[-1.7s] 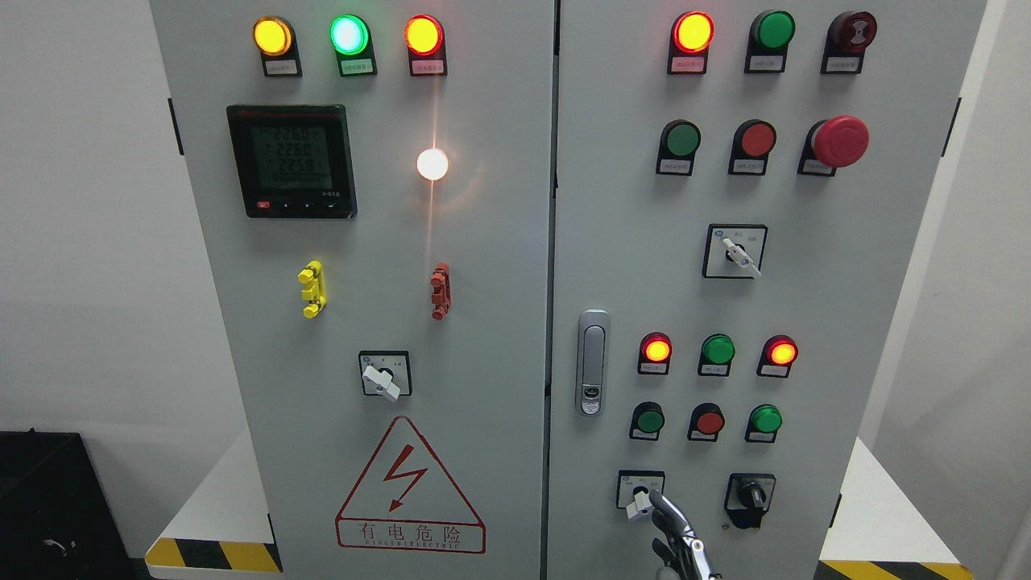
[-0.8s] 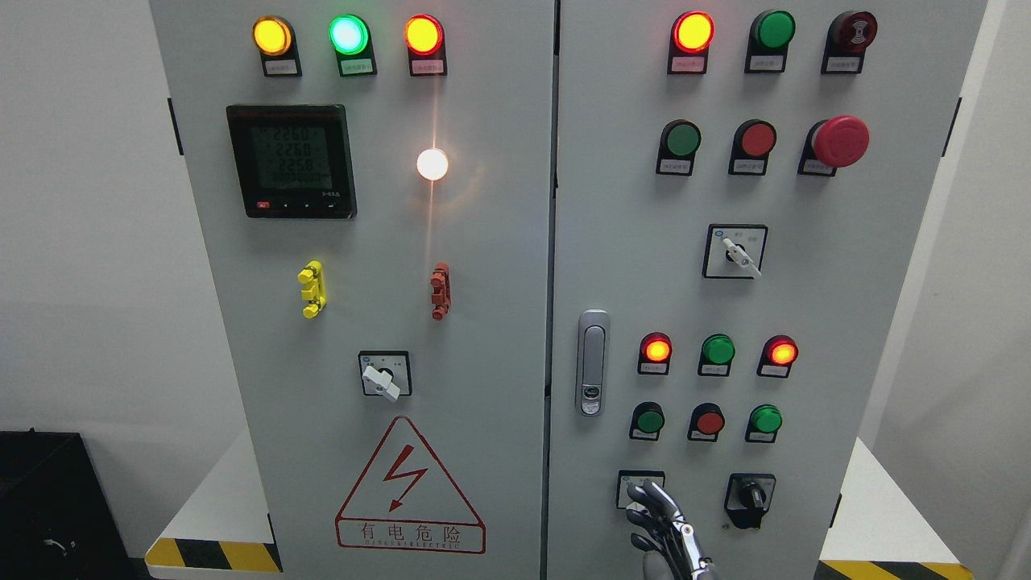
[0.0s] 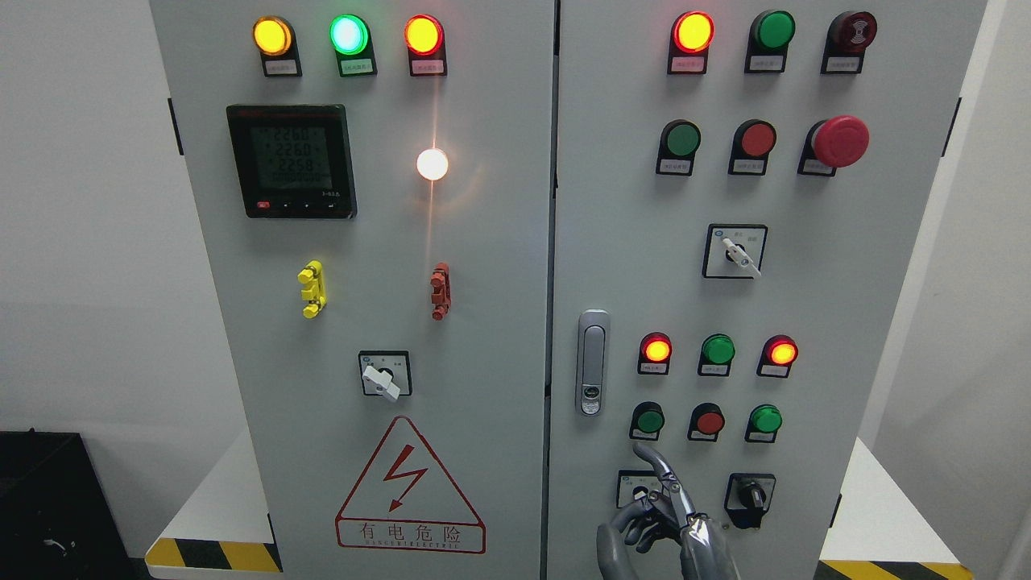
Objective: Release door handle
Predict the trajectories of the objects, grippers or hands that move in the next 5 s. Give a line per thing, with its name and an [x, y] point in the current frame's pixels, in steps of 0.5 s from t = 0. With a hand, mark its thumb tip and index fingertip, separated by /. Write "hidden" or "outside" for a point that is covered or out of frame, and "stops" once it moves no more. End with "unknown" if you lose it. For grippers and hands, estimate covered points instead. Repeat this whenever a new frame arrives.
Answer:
grey five-fingered robot hand: [604, 528]/[636, 445] [594, 516]/[628, 431] [584, 504]/[619, 418] [575, 500]/[607, 412] [572, 495]/[602, 408] [571, 486]/[599, 400] [570, 478]/[596, 393] [568, 476]/[594, 391] stops

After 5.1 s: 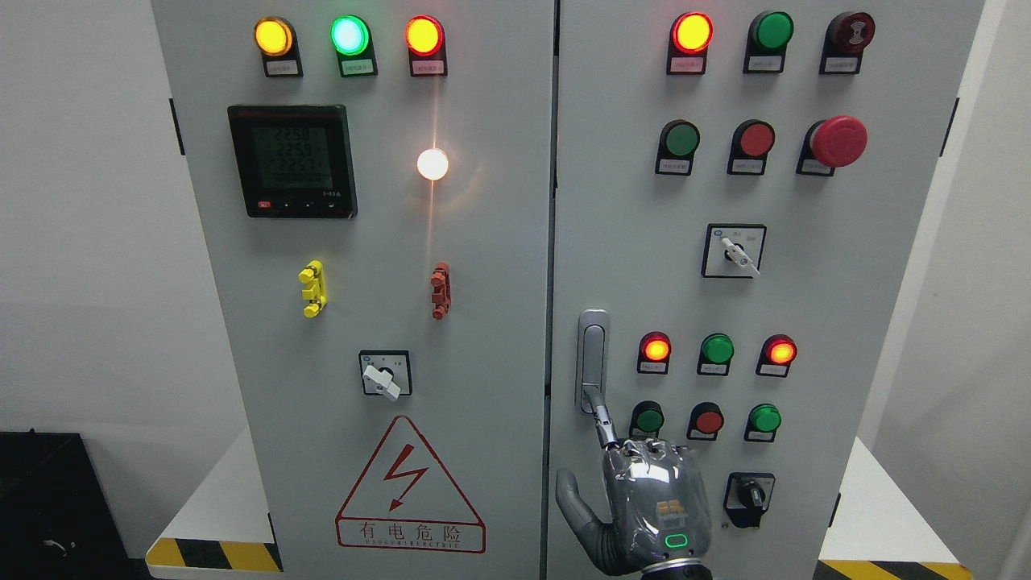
robot's right hand: [602, 485] [602, 489] [601, 492] [602, 494] [602, 495] [602, 498] stops

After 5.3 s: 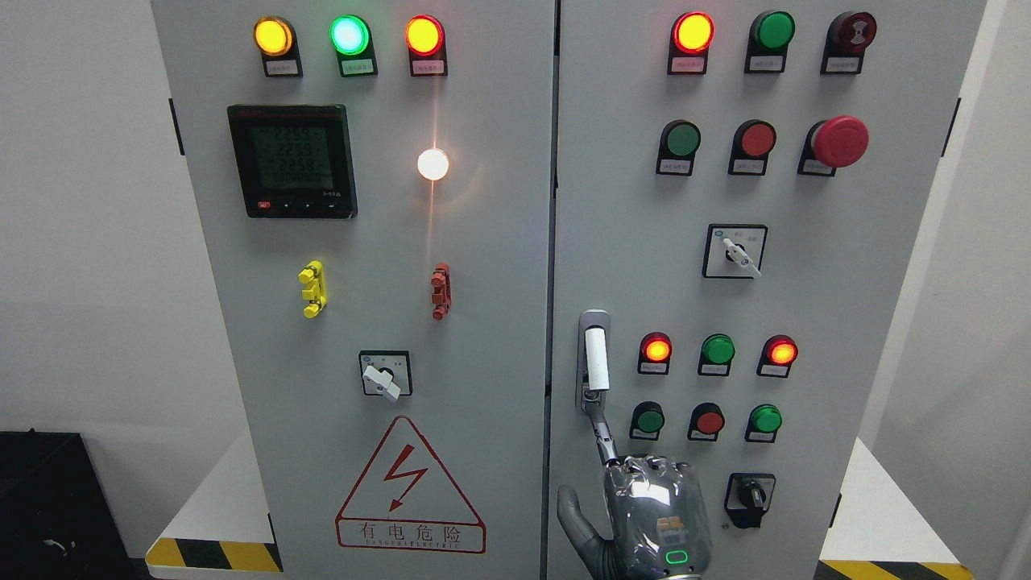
grey five-fingered robot hand: [565, 488]/[590, 401] [567, 485]/[591, 403] [570, 485]/[596, 408] [577, 478]/[604, 432] [577, 475]/[608, 440] [574, 474]/[616, 463] [574, 467]/[621, 474] [579, 442]/[628, 460] [582, 414]/[634, 445] [582, 392]/[635, 432] [578, 387]/[633, 425]

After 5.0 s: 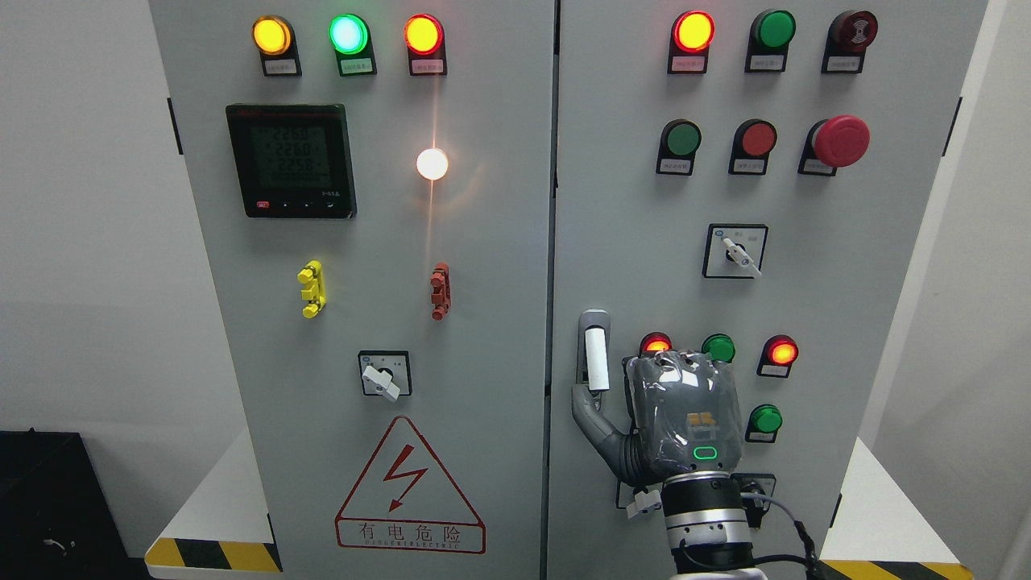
robot's right hand: [623, 399] [623, 397] [624, 396] [627, 395] [632, 397] [633, 396] [635, 395] [637, 394] stops

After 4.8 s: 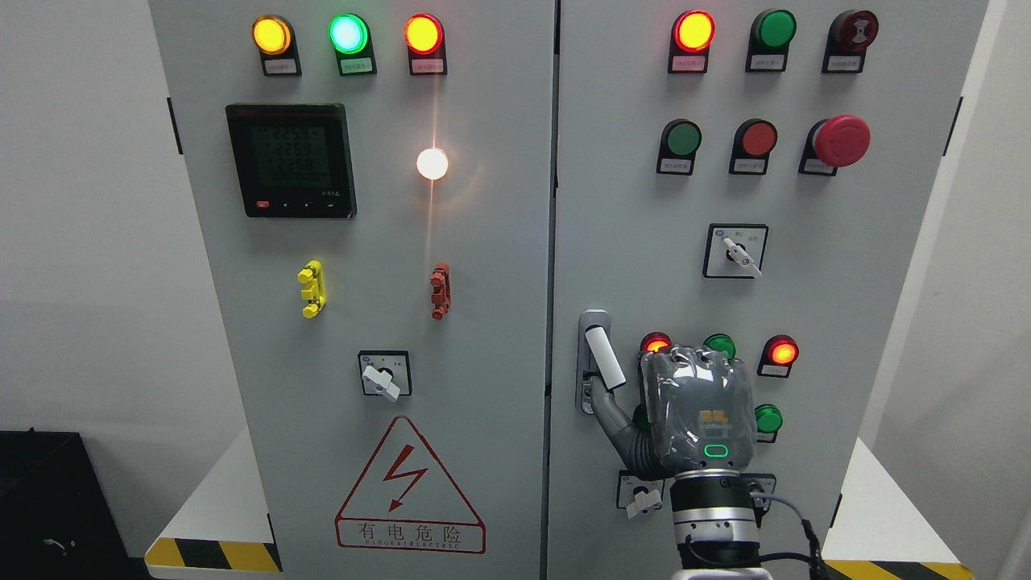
grey five-fingered robot hand: [594, 380]/[643, 420] [596, 380]/[644, 420] [599, 380]/[646, 419] [603, 378]/[650, 417] [608, 375]/[655, 415] [611, 372]/[658, 414] [614, 369]/[659, 411] [617, 366]/[662, 409] [619, 363]/[664, 407] stops

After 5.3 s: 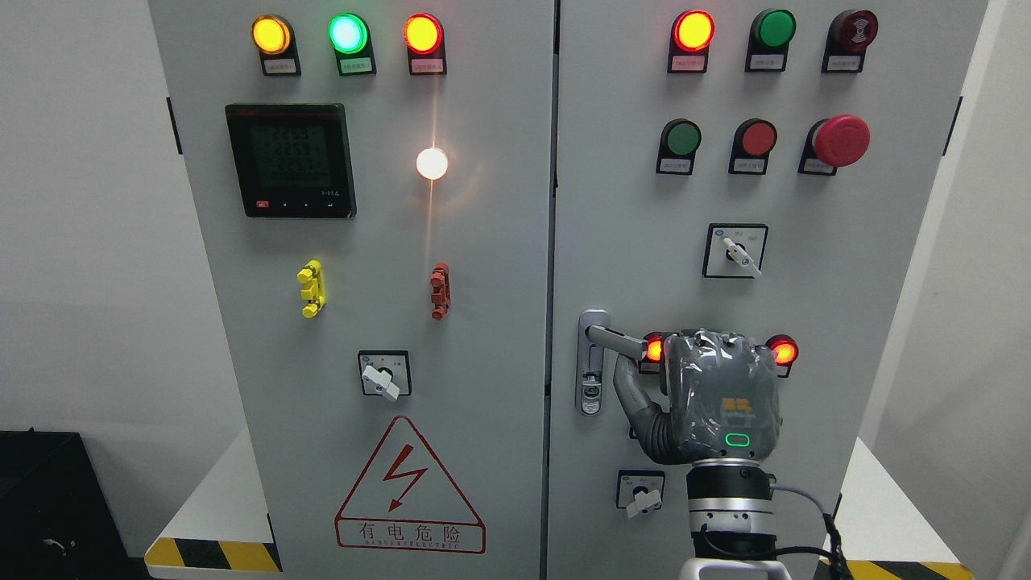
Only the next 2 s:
grey five-fingered robot hand: [623, 358]/[667, 403] [636, 375]/[676, 409] [648, 393]/[684, 416] [672, 415]/[712, 395] [698, 438]/[744, 367]

